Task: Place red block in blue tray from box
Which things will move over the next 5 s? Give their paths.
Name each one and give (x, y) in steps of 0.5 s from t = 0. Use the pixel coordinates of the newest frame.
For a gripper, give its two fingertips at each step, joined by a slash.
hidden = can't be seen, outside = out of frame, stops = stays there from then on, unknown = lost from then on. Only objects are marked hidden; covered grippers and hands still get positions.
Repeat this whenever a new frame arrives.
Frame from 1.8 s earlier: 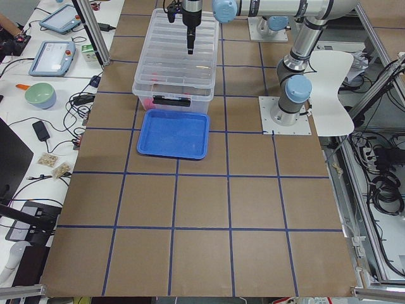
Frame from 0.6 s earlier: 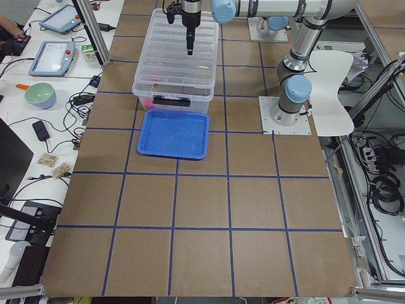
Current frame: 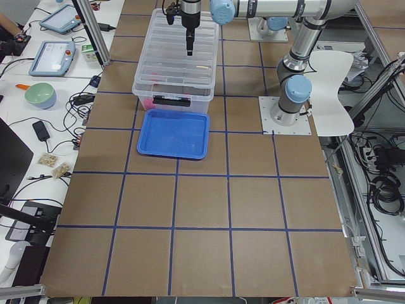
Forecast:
clear plastic box lid: (180, 49) (180, 49) (180, 48) (181, 43) (181, 38) (182, 33) (183, 28) (183, 26) stops
robot's left gripper: (190, 56)/(191, 44) (190, 56)/(191, 44) (190, 56)/(191, 44) (190, 56)/(191, 44) (190, 57)/(191, 45) (188, 59)/(189, 47) (186, 67)/(188, 55) (183, 77)/(185, 65) (184, 86)/(186, 74) (185, 93)/(188, 81) (184, 96)/(187, 84)
robot's right gripper: (190, 8)/outside (187, 14)/(190, 6) (186, 14)/(189, 5) (186, 11)/(189, 2) (186, 6)/outside (187, 1)/outside outside outside outside outside outside

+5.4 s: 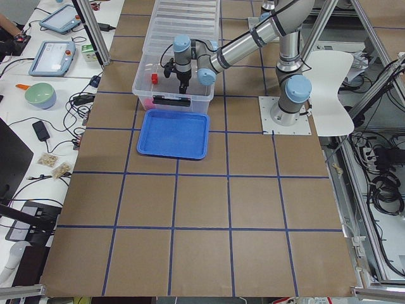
clear plastic box lid: (184, 23) (184, 23) (184, 23) (184, 23) (184, 23) (184, 23) (184, 24) (183, 25) (183, 28) (182, 32) (181, 38)
red block: hidden hidden hidden (183, 85) (179, 83) (176, 89) (174, 112) (174, 129) (174, 136) stops
robot's left gripper: (184, 99)/(187, 87) (185, 102)/(187, 91) (185, 97)/(186, 93) (180, 83)/(181, 79) (175, 74)/(176, 69) (174, 93)/(176, 88) (173, 120)/(175, 114) (172, 134)/(174, 128) (173, 140)/(174, 134) (170, 142)/(173, 130) (171, 126)/(175, 111)
robot's right gripper: outside outside outside outside outside outside outside outside outside (192, 0)/outside (191, 4)/outside

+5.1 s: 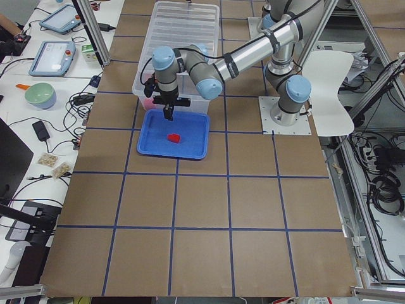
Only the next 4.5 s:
clear plastic box lid: (181, 39) (181, 42) (180, 46) (180, 48) (179, 52) stops
robot's left gripper: (171, 120)/(175, 105) (174, 89)/(177, 75) (179, 66)/(181, 54) (182, 59)/(184, 48) (182, 57)/(184, 46) stops
robot's right gripper: (191, 5)/outside (190, 9)/(192, 1) (190, 11)/(192, 3) (190, 13)/(192, 5) (190, 16)/(192, 8) (189, 12)/(191, 4) outside outside outside outside

